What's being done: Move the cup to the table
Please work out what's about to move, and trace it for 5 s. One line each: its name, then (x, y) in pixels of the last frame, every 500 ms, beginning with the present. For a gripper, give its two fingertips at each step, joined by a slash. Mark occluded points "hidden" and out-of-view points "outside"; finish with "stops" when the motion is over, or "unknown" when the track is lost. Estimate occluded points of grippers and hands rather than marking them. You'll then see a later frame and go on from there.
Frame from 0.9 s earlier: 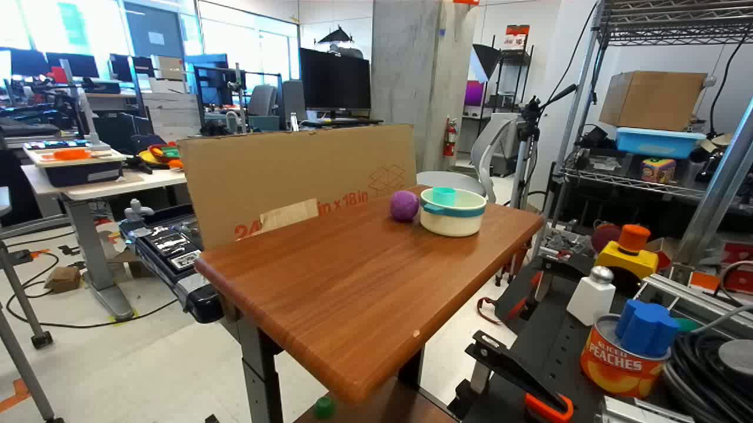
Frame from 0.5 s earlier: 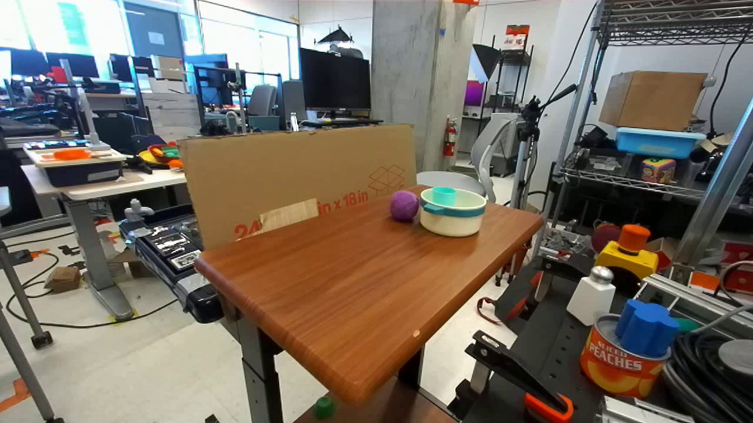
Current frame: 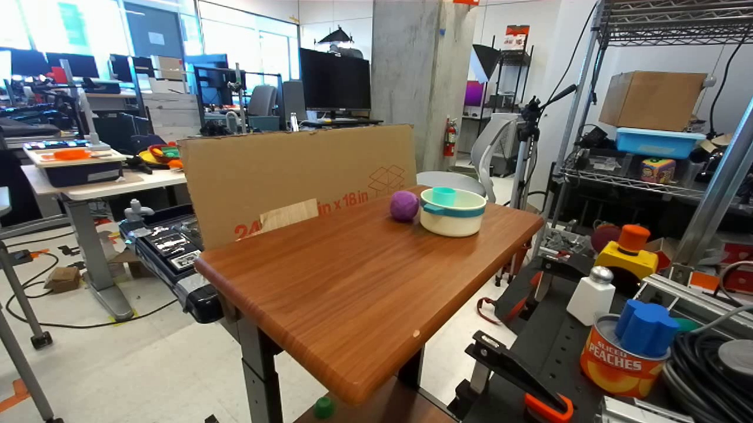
teal plastic cup: (444, 207) (444, 207) (444, 207) (444, 207) (444, 207) (444, 207) (444, 207) (444, 207) (442, 206) (439, 202) (448, 150)
gripper: outside outside (510, 43)/(485, 37) (480, 109)/(455, 113) (464, 144)/(442, 152) (470, 162)/(452, 174) (471, 175)/(457, 190) (453, 185)/(441, 202) (450, 196)/(442, 207) (445, 193)/(439, 201) (456, 143)/(451, 148)

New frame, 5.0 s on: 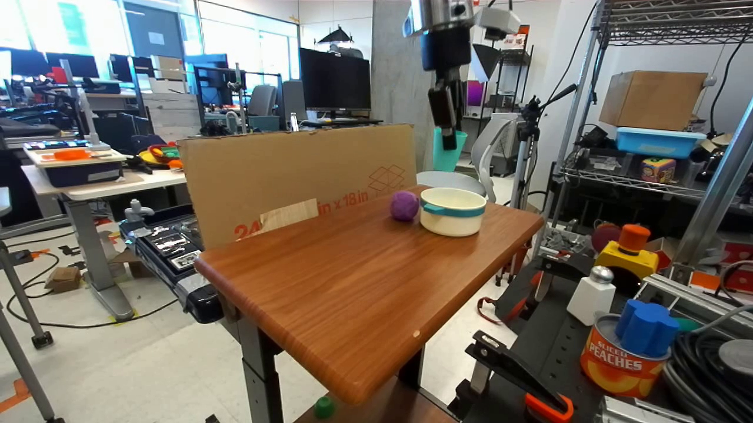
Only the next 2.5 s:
teal plastic cup: (448, 150) (459, 149) (443, 184) (424, 217) (401, 229) (397, 230)
gripper: (456, 143)/(451, 148) (468, 139)/(466, 142) (444, 181)/(440, 188) (431, 209)/(426, 219) (407, 219)/(401, 230) (411, 223)/(400, 247)

